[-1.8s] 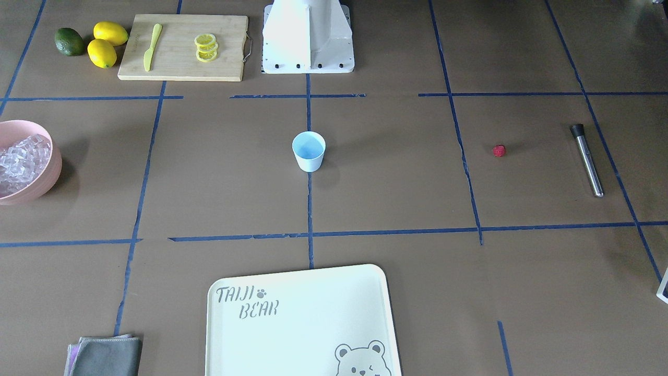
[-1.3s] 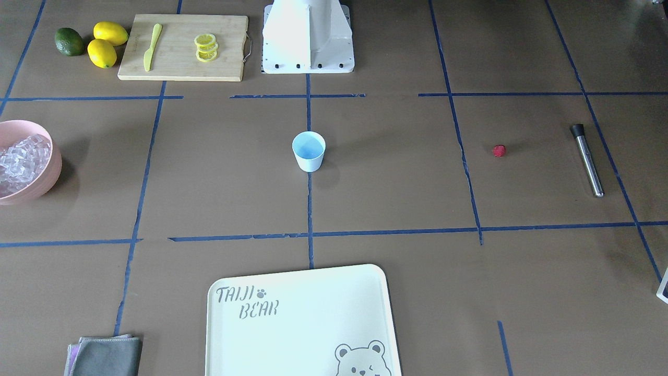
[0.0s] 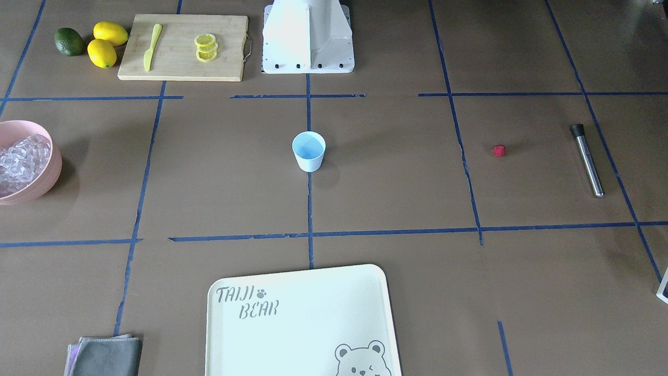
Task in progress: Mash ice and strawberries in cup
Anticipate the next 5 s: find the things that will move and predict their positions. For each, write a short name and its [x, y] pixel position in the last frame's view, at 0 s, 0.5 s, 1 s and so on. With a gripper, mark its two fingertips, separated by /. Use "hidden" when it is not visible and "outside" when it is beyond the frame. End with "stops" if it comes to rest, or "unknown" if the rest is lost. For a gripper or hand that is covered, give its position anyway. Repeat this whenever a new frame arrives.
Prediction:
clear ice cube: [23, 153] [23, 153] [23, 153] [23, 153] [23, 153] [23, 153] [85, 140] [177, 123] [261, 110] [304, 126] [311, 146]
robot's left gripper: outside outside outside outside outside outside/[666, 125] outside/[662, 122] stops
robot's right gripper: outside [19, 151]/outside [27, 155]/outside [30, 156]/[1, 151] [31, 157]/[4, 153] [23, 158]/[12, 156] [43, 133]/[33, 133] [145, 109]/[136, 110] [278, 112]/[268, 111] [324, 130]/[314, 129] [320, 138]/[310, 136]

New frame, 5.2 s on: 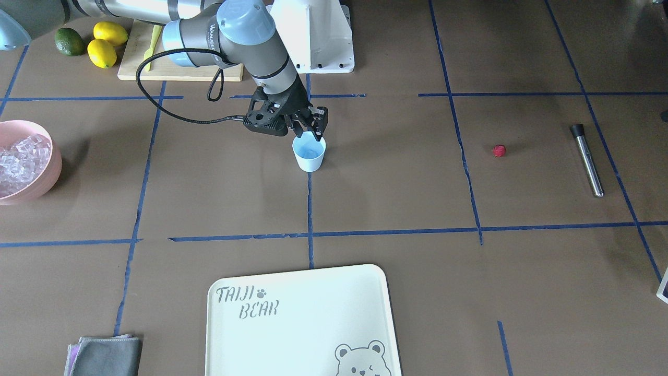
clear ice cube: [12, 162] [12, 162] [12, 162] [12, 162] [12, 162] [12, 162] [12, 162] [12, 162] [26, 158] [109, 135] [192, 113]
robot's right gripper: [319, 140]/[306, 137] [298, 146]/[264, 139] [196, 150]/[159, 149] [91, 154]/[48, 159] [32, 157]/outside [26, 153]/outside [27, 158]/outside [22, 162]/outside [21, 161]/[8, 163] [59, 137]/[47, 139] [195, 113]/[184, 114]

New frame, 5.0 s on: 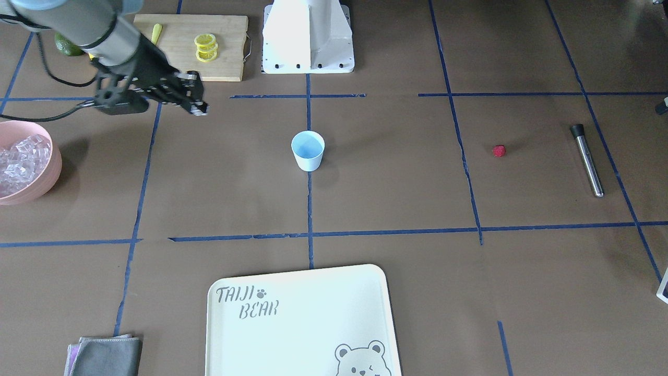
clear ice cube: [198, 111] [260, 116] [303, 124] [305, 134] [307, 145] [309, 154] stops
robot's right gripper: [207, 112]/[196, 112] [302, 113]/[292, 112] [312, 125]/[302, 124] [313, 133]/[303, 132] [317, 138]/[305, 136] [318, 140]/[290, 137] [226, 148]/[187, 149] [107, 146]/[66, 151] [34, 155]/outside [17, 165]/outside [21, 175]/outside

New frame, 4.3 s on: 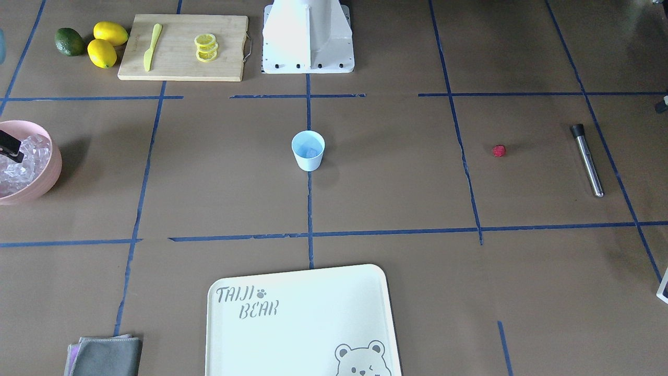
clear ice cube: [20, 173] [20, 173] [20, 173] [20, 173] [20, 173] [29, 168] [65, 143] [148, 115] [249, 93] [291, 98] [299, 119]
robot's right gripper: [18, 162]/outside [18, 172]/outside [27, 176]/outside [28, 176]/outside [25, 177]/outside [24, 176]/[13, 175] [50, 151]/[38, 152] [162, 116]/[151, 118] [268, 89]/[257, 91] [320, 98]/[309, 98] [323, 127]/[312, 126]

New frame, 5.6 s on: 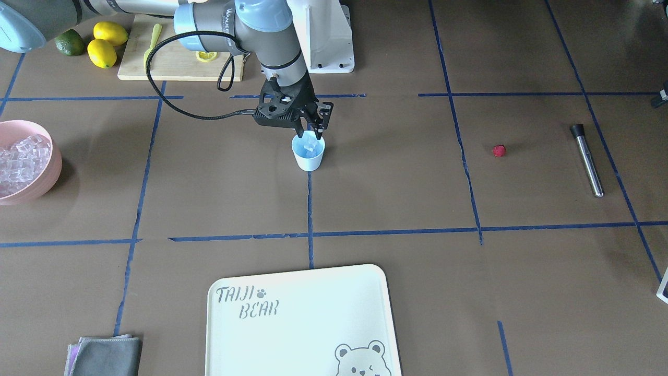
red strawberry: [499, 150] [499, 150] [499, 150] [499, 150] [499, 150] [499, 150] [492, 151] [481, 151] [463, 152] [409, 152] [355, 152]
robot's left gripper: outside/[651, 105] outside/[650, 106] [638, 125]/[608, 121] [571, 144]/[539, 143] [527, 146]/[496, 147] [512, 154]/[480, 155] [512, 155]/[483, 156] [502, 155]/[491, 155] [461, 157]/[451, 158] [362, 144]/[351, 145] [315, 140]/[304, 142]
robot's right gripper: [320, 139]/[307, 137] [315, 132]/[279, 128] [220, 130]/[180, 126] [124, 139]/[81, 137] [95, 138]/[50, 138] stops

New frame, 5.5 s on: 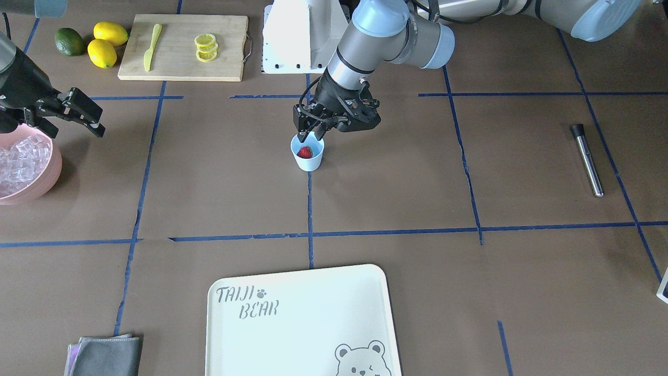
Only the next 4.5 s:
robot's left gripper: [313, 142]/[300, 143] [344, 139]/[314, 142] [477, 156]/[444, 155] [595, 169]/[560, 164] [629, 174]/[594, 172] [617, 171]/[586, 171] [610, 169]/[580, 171] [608, 168]/[578, 171] [605, 169]/[578, 171] [601, 169]/[577, 170]
robot's right gripper: [100, 137]/[56, 138] [100, 136]/[55, 137] [83, 138]/[38, 138] [47, 144]/outside stops

